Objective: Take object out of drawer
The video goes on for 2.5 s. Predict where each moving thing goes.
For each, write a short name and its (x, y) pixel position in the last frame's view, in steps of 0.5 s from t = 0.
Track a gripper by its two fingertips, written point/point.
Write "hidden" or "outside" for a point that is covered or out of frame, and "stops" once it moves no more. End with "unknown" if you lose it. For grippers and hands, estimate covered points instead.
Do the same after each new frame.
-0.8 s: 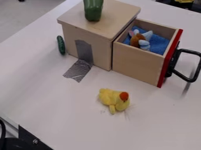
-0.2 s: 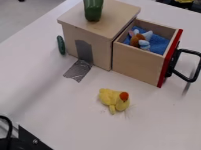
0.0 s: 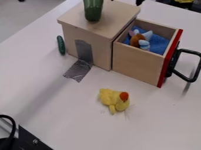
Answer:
blue and brown plush toy: (141, 39) (141, 39) (141, 40) (142, 41) (146, 34) (128, 21)
black robot gripper: (112, 0)/(138, 5) (124, 22)/(147, 30) (129, 37)/(150, 44) (135, 41)/(146, 45) (140, 30)/(148, 33) (121, 17)/(128, 19)

